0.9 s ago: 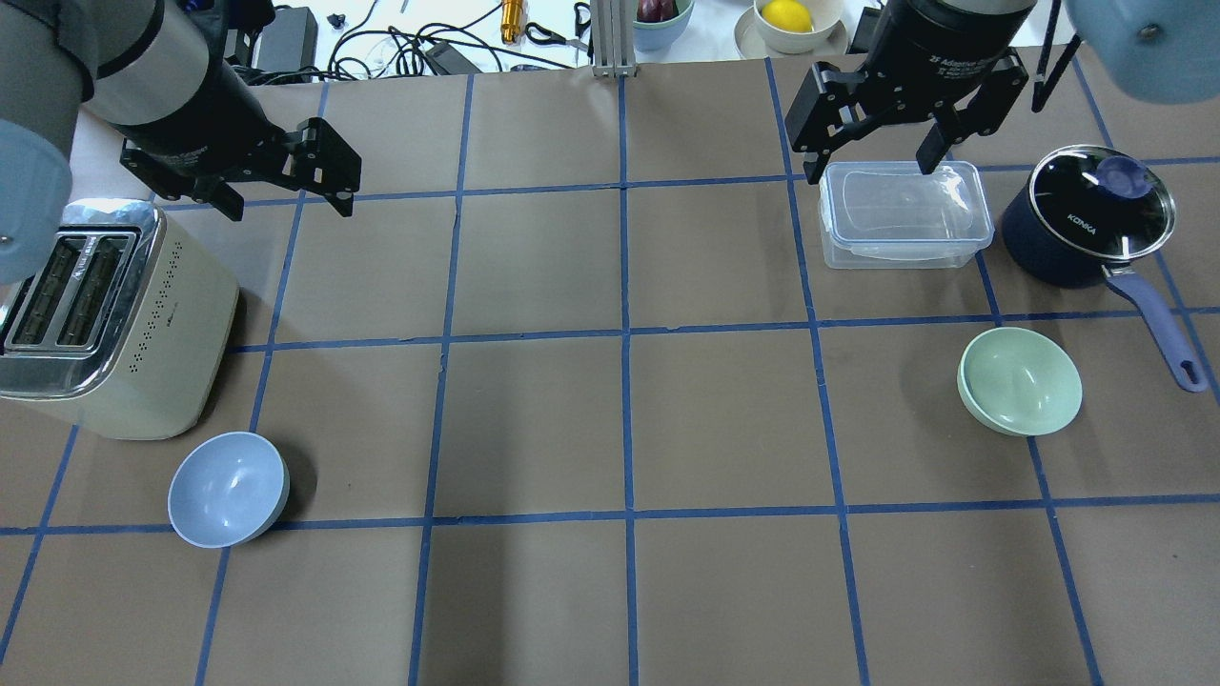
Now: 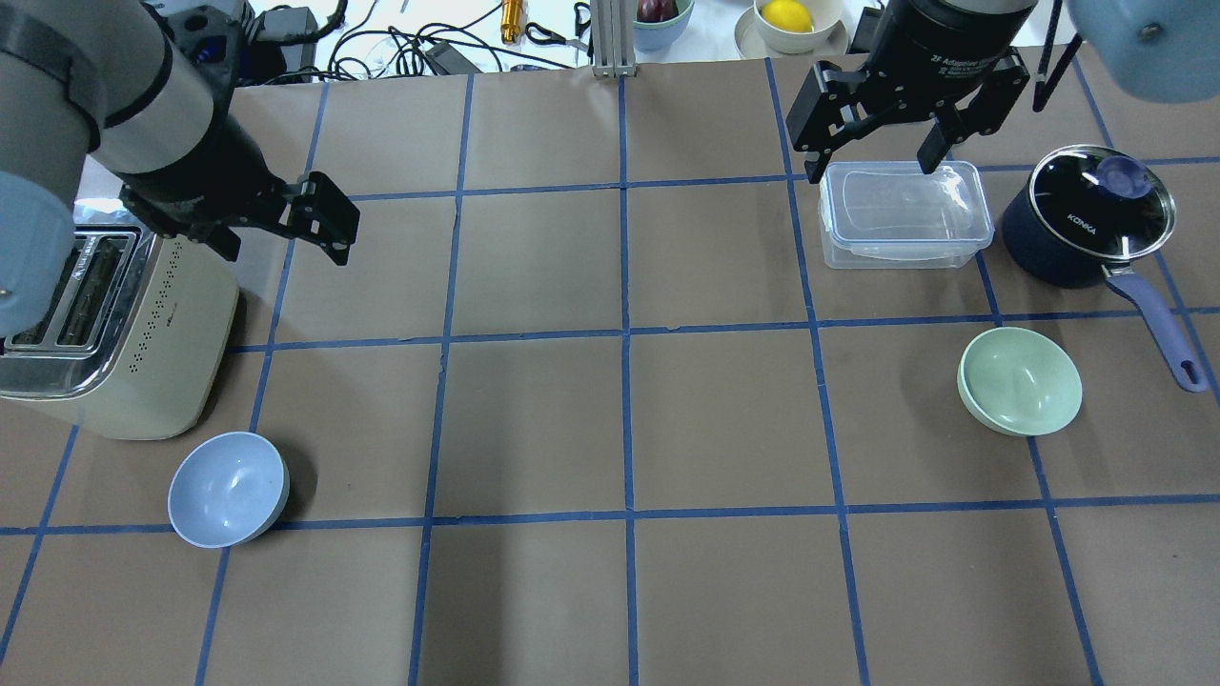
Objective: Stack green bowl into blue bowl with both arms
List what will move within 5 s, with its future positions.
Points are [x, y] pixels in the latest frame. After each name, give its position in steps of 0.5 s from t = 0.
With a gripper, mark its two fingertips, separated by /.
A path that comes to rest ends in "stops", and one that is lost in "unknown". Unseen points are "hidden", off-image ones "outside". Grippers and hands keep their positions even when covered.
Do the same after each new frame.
blue bowl: [229, 490] [229, 490] [229, 490] [230, 488] [238, 465] [324, 392] [479, 308] [570, 291] [593, 298] stops
green bowl: [1020, 381] [1020, 381] [1020, 381] [1020, 381] [1020, 381] [1020, 381] [1020, 381] [1020, 381] [1020, 381] [1007, 392] [903, 349]
robot's left gripper: [239, 256]/[340, 260] [215, 406]/[305, 407] [253, 477]/[329, 481] [271, 491]/[331, 497] [295, 474]/[299, 475] [367, 396]/[371, 396] [525, 298]/[528, 298] [627, 270]/[631, 270] [636, 295]/[641, 295] [571, 199]/[619, 198] [330, 134]/[421, 139]
robot's right gripper: [814, 174]/[918, 167] [816, 174]/[920, 166] [817, 174]/[921, 166] [821, 174]/[925, 167] [871, 176]/[976, 169] [949, 193]/[1048, 180] [1048, 284]/[1132, 270] [1048, 363]/[1121, 361] [1030, 392]/[1080, 388] [1049, 388]/[1052, 388] [954, 352]/[958, 352]

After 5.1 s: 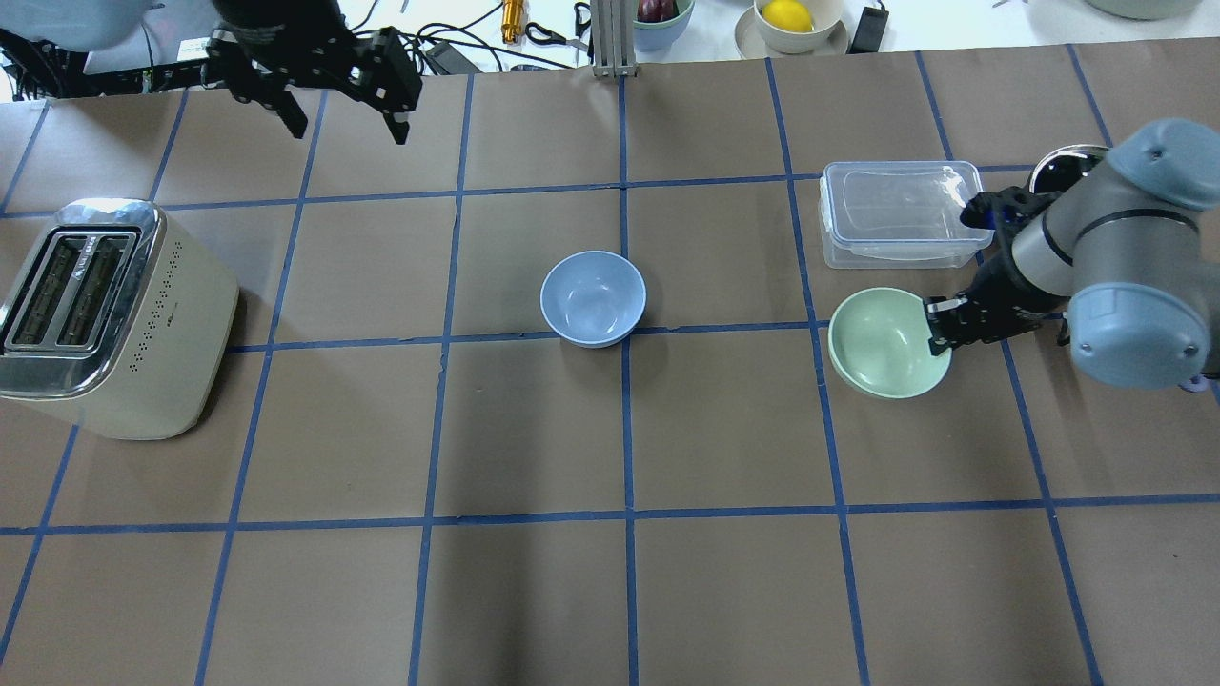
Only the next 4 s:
green bowl: [888, 343] [732, 291] [641, 274] [594, 282] [590, 291] stops
robot's left gripper: [307, 132]/[401, 137] [279, 129]/[376, 132] [286, 159]/[381, 164] [287, 178]/[382, 185] [287, 189]/[382, 195] [290, 191]/[385, 196] [292, 190]/[386, 196] [289, 187]/[384, 191] [265, 176]/[364, 177]
robot's right gripper: [932, 348]/[936, 348] [777, 303]/[780, 304] [684, 284]/[688, 285] [643, 299]/[647, 300] [634, 302]/[648, 305] [618, 275]/[673, 290] [653, 201]/[736, 217] [745, 190]/[847, 196] [818, 257]/[909, 252]

